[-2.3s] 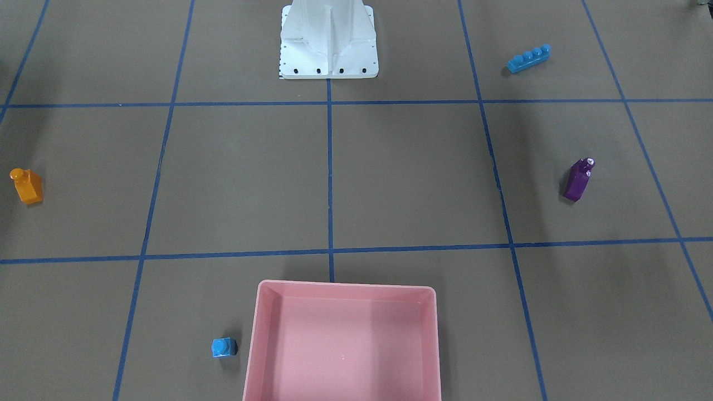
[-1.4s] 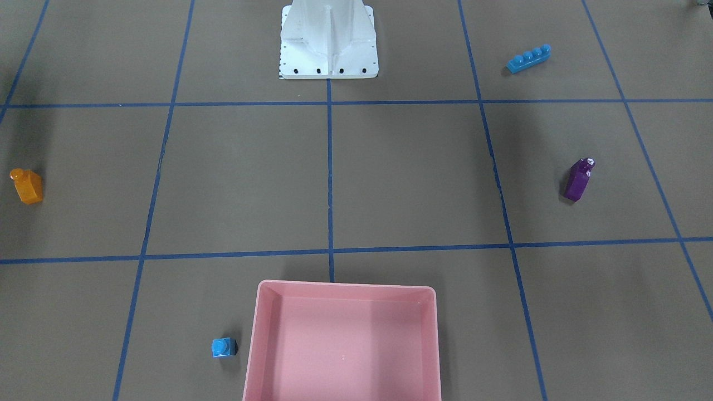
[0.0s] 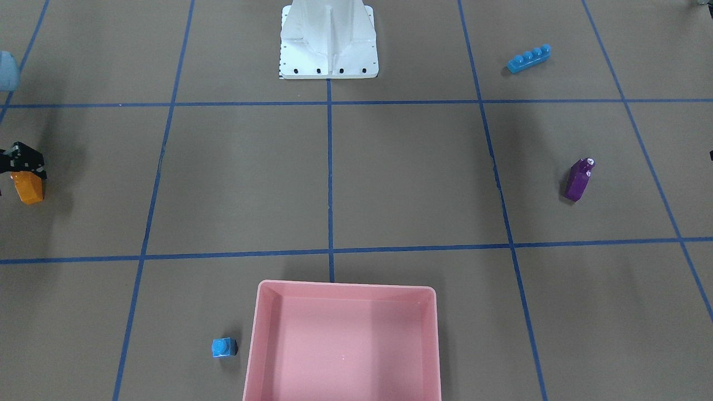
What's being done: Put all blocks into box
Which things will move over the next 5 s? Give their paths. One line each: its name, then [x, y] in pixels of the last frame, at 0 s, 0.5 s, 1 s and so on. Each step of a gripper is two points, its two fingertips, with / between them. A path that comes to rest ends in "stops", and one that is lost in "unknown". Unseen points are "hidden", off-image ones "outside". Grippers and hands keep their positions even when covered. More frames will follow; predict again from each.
orange block: [27, 186] [27, 186] hidden hidden hidden hidden [188, 247] [229, 270] [270, 294] [303, 313] [316, 323]
robot's left gripper: outside outside outside outside/[708, 165] [680, 166]/[639, 152] [636, 169]/[597, 158] [618, 181]/[581, 171] [602, 180]/[568, 169] [593, 178]/[564, 169] [583, 176]/[570, 172] [580, 173]/[567, 168]
robot's right gripper: [42, 177]/[0, 193] [41, 175]/[13, 186] [31, 179]/[16, 185] outside [8, 200]/outside [107, 204]/[89, 206] [198, 237]/[178, 238] [247, 263]/[228, 263] [283, 292]/[263, 292] [315, 304]/[296, 305] [316, 315]/[293, 317]

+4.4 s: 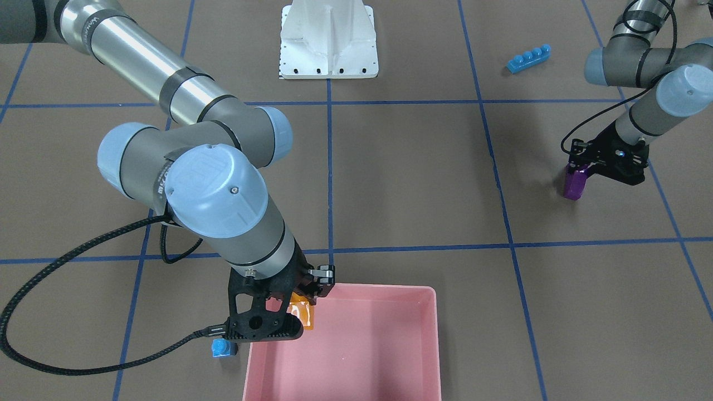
orange block: [300, 311] [313, 321] [323, 324] [333, 323] [342, 323] stops
purple block: [578, 179] [574, 176] [557, 186] [533, 202] [509, 219] [464, 227] [429, 234] [424, 239] [414, 248] [401, 261] [381, 285]
small blue block: [224, 348] [224, 348] [224, 348] [224, 348] [224, 348] [224, 348] [224, 348] [224, 348] [222, 347] [218, 347] [195, 352]
robot's left gripper: [586, 177]/[568, 171] [582, 174]/[569, 170] [590, 171]/[577, 166] [589, 182]/[575, 178] [520, 210]/[504, 211] [449, 221]/[432, 223] [432, 222]/[415, 225] [427, 224]/[409, 227] [423, 232]/[404, 235] [418, 238]/[399, 241] [390, 255]/[370, 260]
robot's right gripper: [310, 299]/[290, 301] [317, 312]/[296, 314] [311, 327]/[262, 329] [229, 314]/[169, 320] [223, 312]/[169, 325] [224, 329]/[174, 342] [223, 335]/[174, 349] [229, 338]/[181, 353] [230, 344]/[188, 357] [226, 345]/[202, 352] [216, 356]/[198, 361]

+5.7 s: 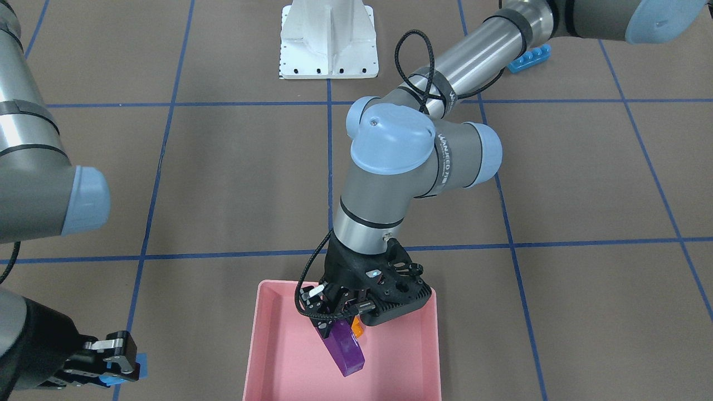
purple block: [339, 343] [342, 377] [343, 390] stops
small blue block: [125, 369] [160, 334] [207, 327] [261, 337] [315, 347] [336, 355] [336, 360] stops
robot's left gripper: [342, 328]/[323, 335] [354, 351]/[327, 362] [441, 313]/[394, 326] [617, 259]/[576, 261] [641, 158]/[604, 153] [604, 95]/[567, 86] [570, 79]/[534, 66] [549, 69]/[518, 54] [547, 64]/[517, 48] [548, 64]/[520, 49] [540, 59]/[513, 43]
robot's right gripper: [138, 373]/[114, 379] [154, 334]/[130, 341] [253, 318]/[230, 323] [316, 332]/[295, 336] [334, 330]/[313, 335] [352, 322]/[299, 333] [322, 314]/[264, 324] [246, 293]/[186, 302] [192, 244]/[128, 253] [134, 200]/[69, 207] [104, 198]/[42, 202]

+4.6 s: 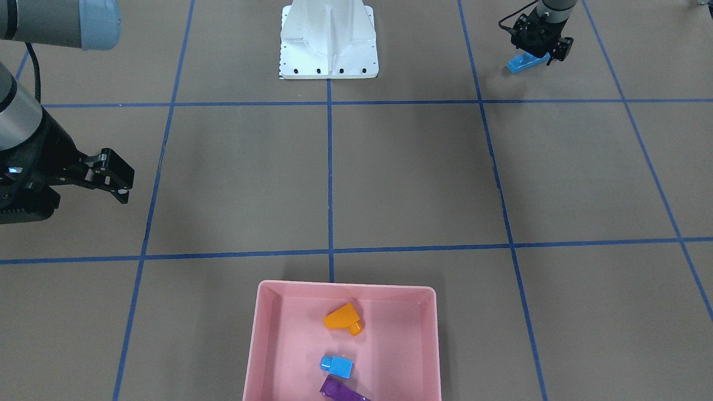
long blue block: [529, 58] [529, 58] [528, 58] [527, 58] [521, 56] [515, 50] [506, 69] [497, 94] [486, 121] [459, 165] [432, 210]
robot's left gripper: [547, 64]/[519, 48] [537, 58]/[510, 42] [535, 58]/[509, 43] [540, 62]/[513, 48] [528, 61]/[516, 54] [520, 52]/[510, 48] [511, 47]/[501, 42] [503, 75]/[492, 71] [499, 120]/[484, 117] [476, 173]/[460, 173] [437, 214]/[419, 216]
robot's right gripper: [124, 198]/[60, 203] [98, 198]/[35, 202] [85, 195]/[21, 199] [86, 195]/[21, 199] [82, 196]/[17, 199] [55, 195]/outside outside outside outside outside outside

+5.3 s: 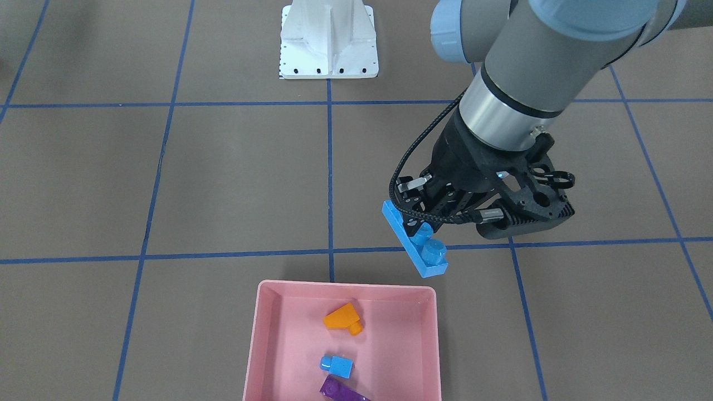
long blue block: [414, 238] [414, 239] [414, 239] [415, 238] [420, 234] [424, 231] [424, 231] [391, 269] [362, 307] [375, 343] [389, 380]
robot's left gripper: [426, 231]/[407, 233] [423, 233]/[404, 235] [423, 232]/[403, 235] [426, 232]/[407, 235] [435, 230]/[415, 233] [436, 227]/[415, 229] [436, 226]/[416, 229] [431, 235]/[412, 238] [366, 296]/[347, 303] [358, 332]/[334, 342] [370, 320]/[319, 341]

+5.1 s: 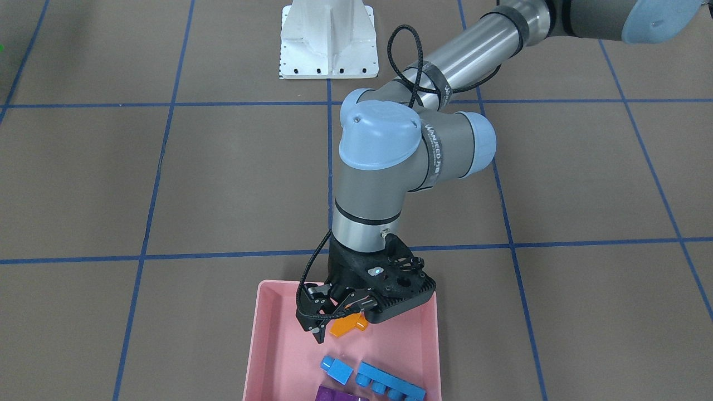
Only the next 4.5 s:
small blue block: [336, 369] [336, 369] [336, 369] [336, 369] [336, 369] [336, 369] [336, 369] [337, 370] [339, 378] [340, 383]
green block: hidden [2, 63] hidden hidden hidden hidden [267, 362] [305, 359] [309, 341] [312, 329]
robot's left gripper: [370, 318]/[319, 339] [399, 270]/[349, 290] [451, 228]/[403, 243] [495, 189]/[449, 200] [553, 161]/[506, 166] [579, 159]/[532, 163] [625, 162]/[574, 162] [657, 176]/[606, 179] [701, 186]/[646, 183] outside/[668, 181]
robot's right gripper: outside outside outside outside [91, 239]/[70, 242] [222, 310]/[199, 311] [284, 359]/[261, 361] [323, 356]/[287, 360] [288, 328]/[224, 340] [122, 271]/[57, 287]

